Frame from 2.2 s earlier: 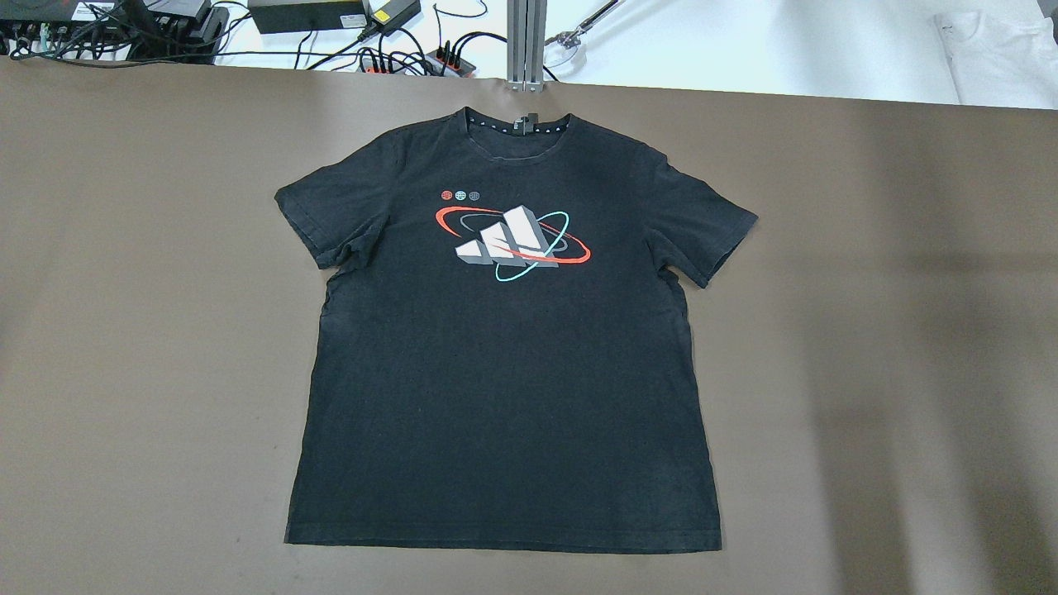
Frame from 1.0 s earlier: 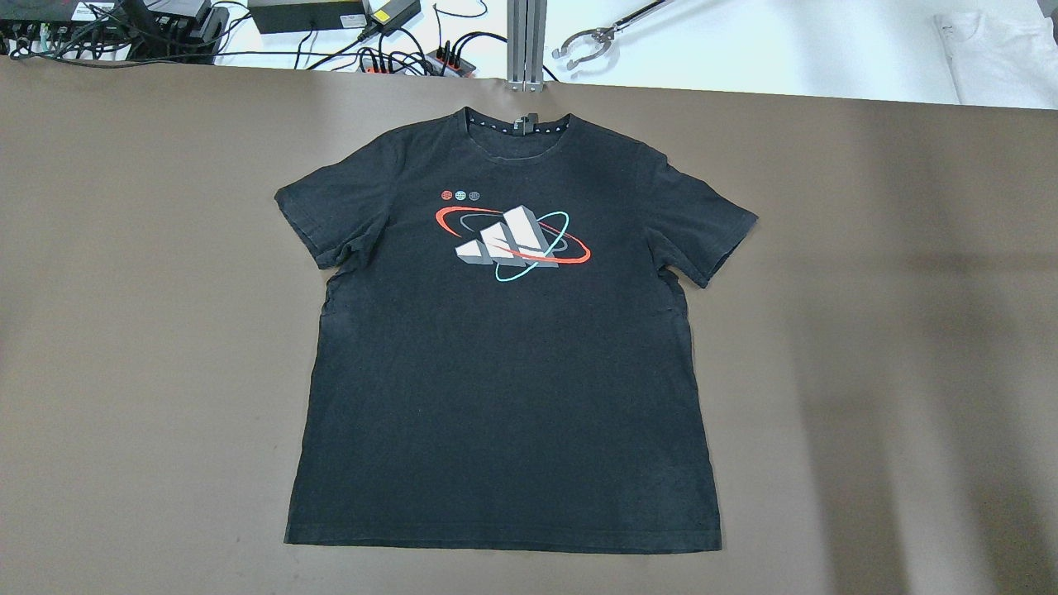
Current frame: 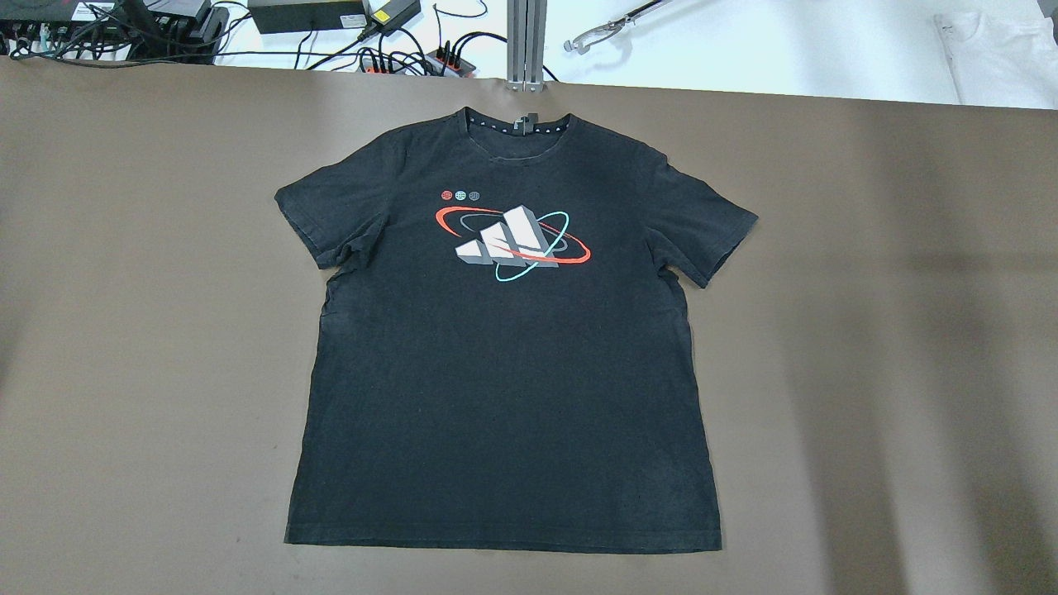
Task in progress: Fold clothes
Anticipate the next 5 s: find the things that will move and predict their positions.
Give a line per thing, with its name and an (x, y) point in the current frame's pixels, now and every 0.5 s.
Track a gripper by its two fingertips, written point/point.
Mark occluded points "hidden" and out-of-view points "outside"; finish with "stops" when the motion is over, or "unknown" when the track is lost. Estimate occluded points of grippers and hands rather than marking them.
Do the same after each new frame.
robot's left gripper: outside outside outside (77, 145)/(131, 170) (220, 167)/(269, 183) (261, 170)/(306, 183) (270, 184)/(307, 195) (275, 193)/(306, 203) (280, 197)/(301, 203) (288, 199)/(294, 200) (300, 193)/(301, 193)
robot's right gripper: outside outside (1015, 230)/outside (833, 240)/(886, 230) (798, 249)/(851, 241) (791, 254)/(844, 244) stops

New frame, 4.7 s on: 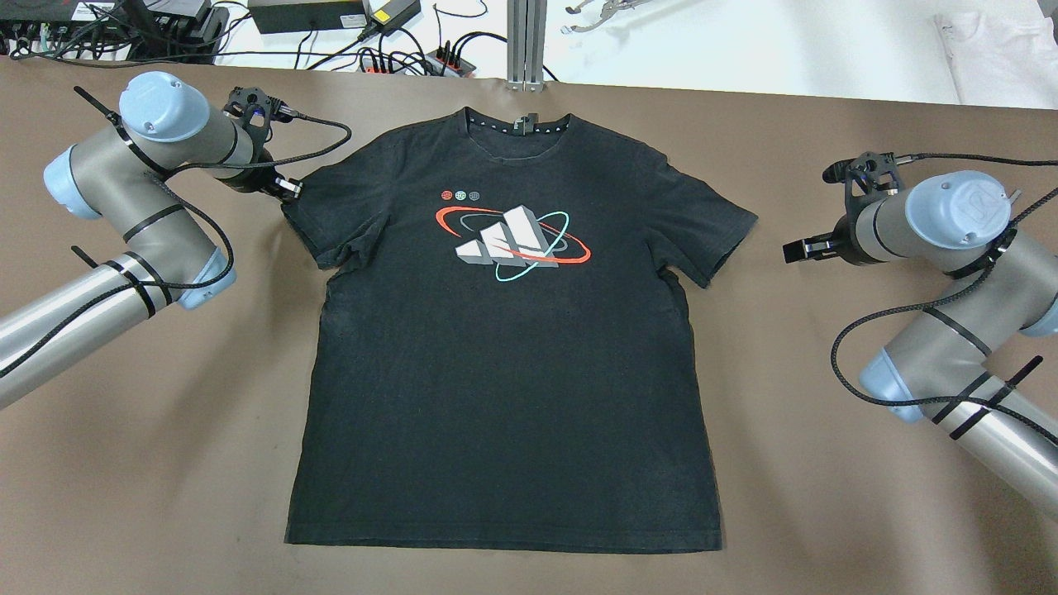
robot's left gripper: (291, 198)/(292, 198) (311, 194)/(312, 194) (374, 205)/(374, 205) (412, 222)/(413, 222) (411, 226)/(422, 226) (392, 213)/(439, 214) stops
robot's right gripper: (788, 254)/(840, 245) (787, 255)/(840, 246) (786, 257)/(838, 248) (786, 257)/(838, 248) (785, 257)/(838, 248) (754, 230)/(805, 227) (734, 213)/(780, 217) (737, 213)/(771, 218) (742, 213)/(751, 214) (735, 213)/(736, 213) (715, 195)/(715, 195)

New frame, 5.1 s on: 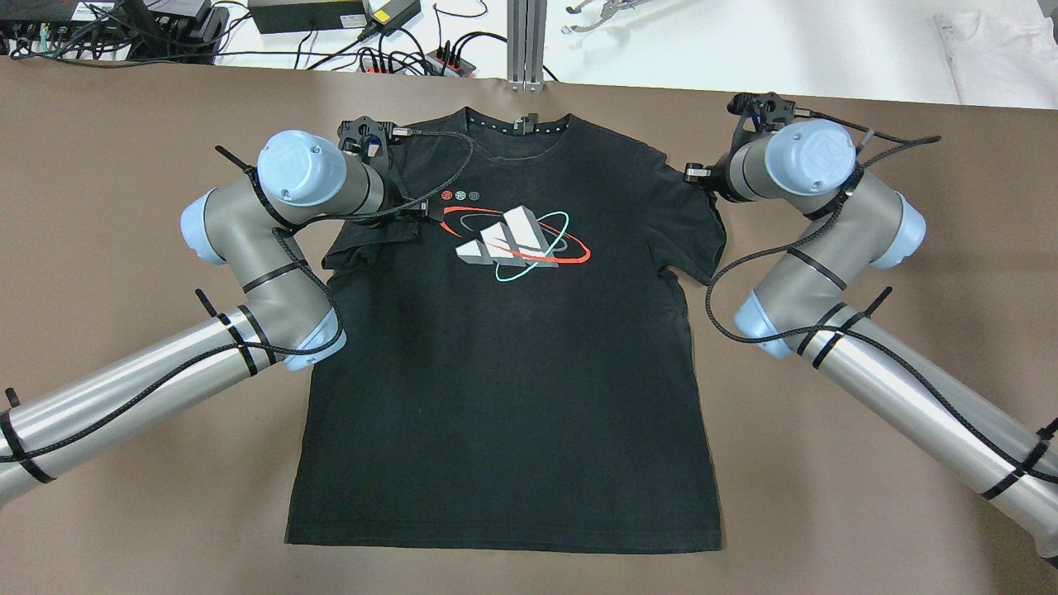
robot's left gripper: (384, 215)/(435, 218) (378, 218)/(429, 221) (376, 218)/(427, 221) (371, 221)/(422, 224) (371, 221)/(421, 223) (377, 213)/(428, 216) (346, 231)/(398, 231) (294, 309)/(347, 300) (281, 413)/(335, 400) (257, 499)/(314, 488) (254, 532)/(304, 527)
robot's right gripper: (704, 187)/(704, 187) (643, 183)/(643, 183) (606, 186)/(606, 186) (606, 195)/(606, 195) (593, 190)/(606, 194) (575, 186)/(625, 199) (595, 254)/(649, 267) (613, 358)/(669, 374) (632, 459)/(687, 482) (684, 505)/(739, 525) (688, 507)/(743, 526)

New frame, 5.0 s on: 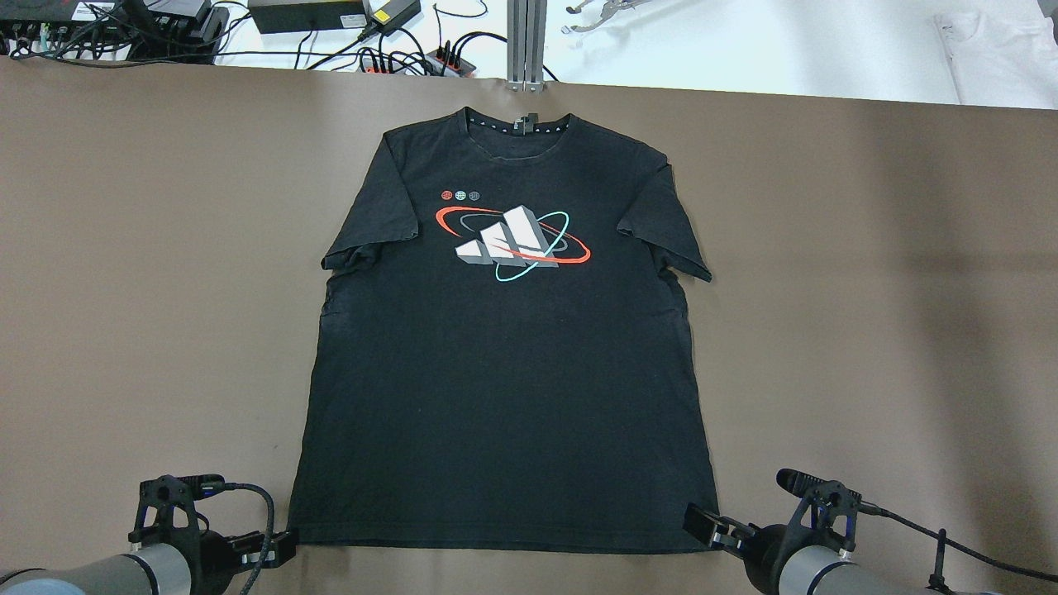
robot's left gripper: (254, 533)/(304, 528) (268, 546)/(302, 544) (283, 546)/(313, 544) (296, 541)/(313, 540) (294, 535)/(308, 534) (299, 533)/(301, 533) (300, 533)/(302, 533) (301, 533)/(303, 532) (302, 533)/(304, 532) (302, 532)/(304, 532) (301, 502)/(302, 502)
robot's right gripper: (688, 508)/(743, 526) (689, 508)/(744, 527) (687, 510)/(742, 528) (687, 510)/(742, 528) (687, 510)/(742, 527) (691, 511)/(747, 528) (700, 516)/(749, 531) (703, 524)/(727, 530) (702, 524)/(723, 530) (710, 526)/(711, 526) (697, 505)/(697, 505)

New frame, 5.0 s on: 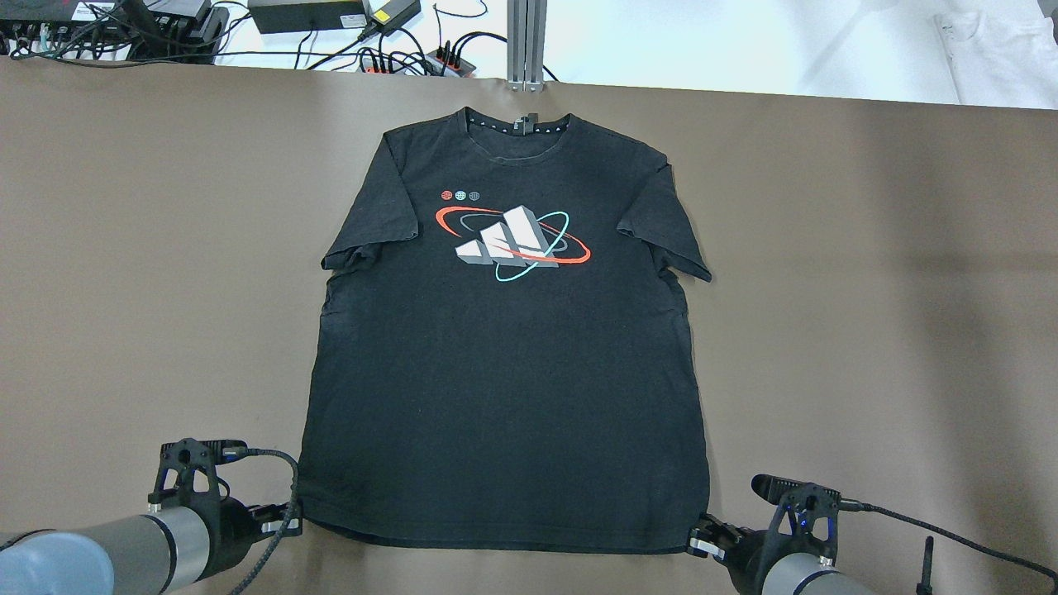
black t-shirt: (509, 336) (513, 328) (515, 308) (501, 364) (483, 477) (482, 442) (478, 418) (479, 401) (481, 393) stops
robot's left gripper: (300, 500)/(302, 500) (324, 406)/(326, 406) (313, 338)/(315, 338) (227, 560)/(230, 560) outside (267, 445)/(270, 446) (251, 335)/(253, 335) (272, 287)/(275, 287) (297, 270)/(298, 270) (306, 264)/(308, 264) (311, 272)/(313, 272)
robot's right gripper: (696, 502)/(697, 502) (701, 406)/(701, 406) (715, 414)/(715, 414) outside outside (731, 512)/(732, 511) (729, 416)/(730, 416) (711, 365)/(712, 365) (694, 341)/(695, 341) (686, 322)/(686, 322) (679, 317)/(680, 317)

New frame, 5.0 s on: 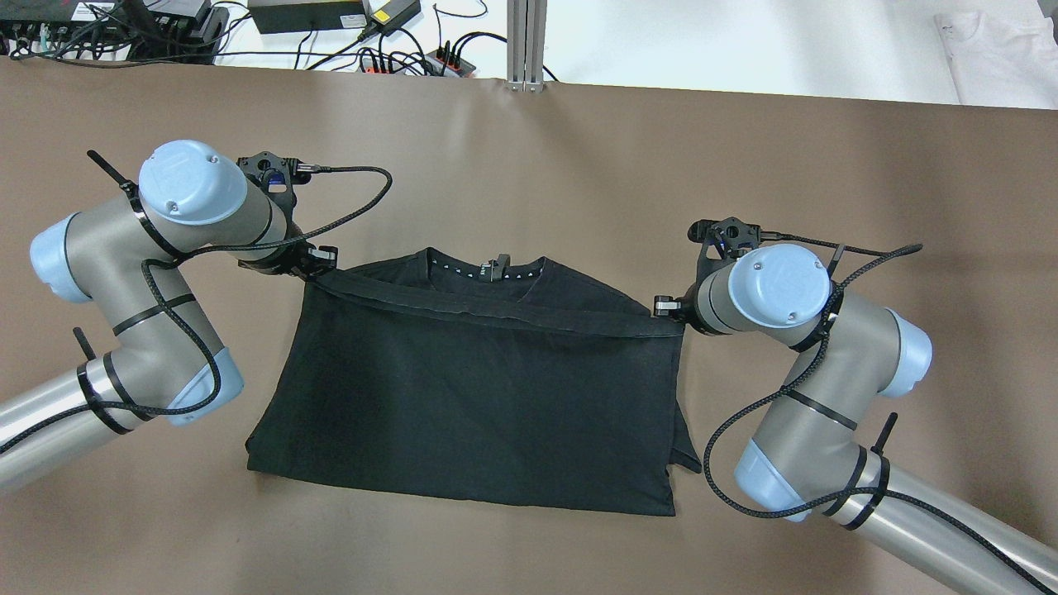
black t-shirt: (479, 385) (479, 385) (479, 385) (479, 385) (478, 385) (471, 385) (468, 379) (467, 364) (476, 326) (491, 285) (498, 271)
robot's left gripper: (311, 273)/(313, 273) (305, 265)/(331, 267) (251, 311)/(309, 321) (237, 387)/(290, 401) (261, 432)/(308, 444) (268, 442)/(286, 447) (262, 440)/(267, 441) (251, 380)/(255, 381) (292, 255)/(296, 256) (378, 142)/(382, 143) (393, 92)/(404, 96)
robot's right gripper: (679, 316)/(680, 317) (661, 299)/(699, 301) (654, 298)/(710, 298) (655, 300)/(711, 301) stops

